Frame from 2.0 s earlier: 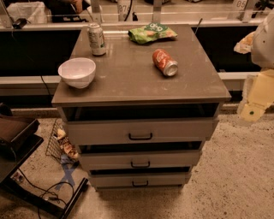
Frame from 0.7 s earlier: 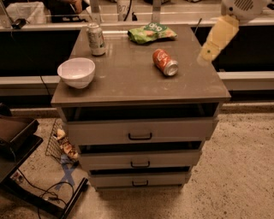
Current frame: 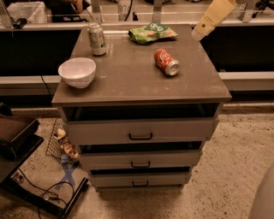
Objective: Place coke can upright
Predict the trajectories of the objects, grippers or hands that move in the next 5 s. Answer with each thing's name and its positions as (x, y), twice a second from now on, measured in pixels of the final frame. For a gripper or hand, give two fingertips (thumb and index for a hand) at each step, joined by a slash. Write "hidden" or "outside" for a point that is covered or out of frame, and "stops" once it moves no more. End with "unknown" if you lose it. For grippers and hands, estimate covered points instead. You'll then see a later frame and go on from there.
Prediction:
robot gripper: (196, 38)/(229, 1) (184, 38)/(224, 6) (160, 40)/(201, 14) (150, 47)/(186, 25) (149, 52)/(179, 33) (146, 58)/(176, 40) (144, 63)/(174, 47) (148, 69)/(174, 53) (158, 66)/(173, 56) (160, 65)/(174, 56) (161, 64)/(174, 55)

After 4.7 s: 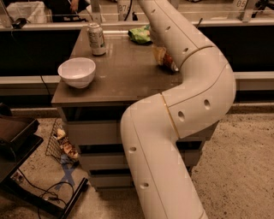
red coke can: (169, 59) (169, 57) (176, 53) (186, 48) (197, 42) (206, 35) (203, 31) (193, 31) (186, 36) (182, 42) (180, 50)
robot gripper: (161, 64)/(174, 56) (162, 63)/(174, 55) (167, 58)/(180, 50) (176, 51)/(189, 43) (184, 44)/(198, 37) (194, 35)/(202, 28) (192, 31)/(197, 24) (183, 32)/(189, 24) (177, 38)/(184, 29) (174, 45)/(180, 36) (173, 52)/(179, 44)
human hand: (71, 8)/(74, 12) (73, 5)/(76, 9) (73, 4)/(77, 7) stops

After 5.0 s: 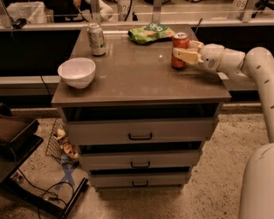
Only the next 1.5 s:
robot gripper: (173, 52)/(179, 44) (172, 54)/(178, 45) (171, 56)/(177, 47) (170, 57)/(177, 48)

